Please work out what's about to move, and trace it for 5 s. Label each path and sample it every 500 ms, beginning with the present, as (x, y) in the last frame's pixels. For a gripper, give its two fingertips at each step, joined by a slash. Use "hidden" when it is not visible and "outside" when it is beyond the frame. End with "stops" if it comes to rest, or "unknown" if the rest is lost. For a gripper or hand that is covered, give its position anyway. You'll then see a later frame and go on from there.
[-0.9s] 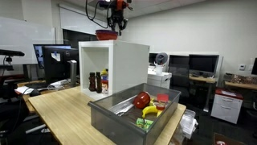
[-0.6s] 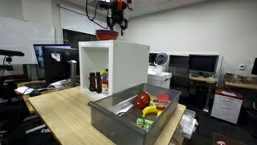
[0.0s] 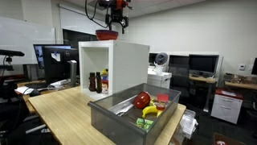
gripper: (123, 34)/(111, 32) (121, 31)/(109, 29) (121, 31)/(109, 29) (120, 30)/(109, 29) (119, 30)/(107, 29) (116, 31)/(104, 29) (112, 29)/(100, 27) (108, 30)/(96, 28) (105, 35)/(93, 32) (102, 37)/(90, 34) (99, 38)/(87, 36)

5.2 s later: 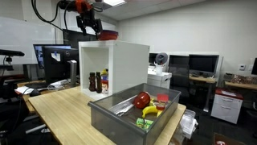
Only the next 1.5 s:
gripper: (97, 39)/(86, 36) (94, 42)/(83, 38) (90, 46)/(78, 42) (89, 48)/(77, 44)

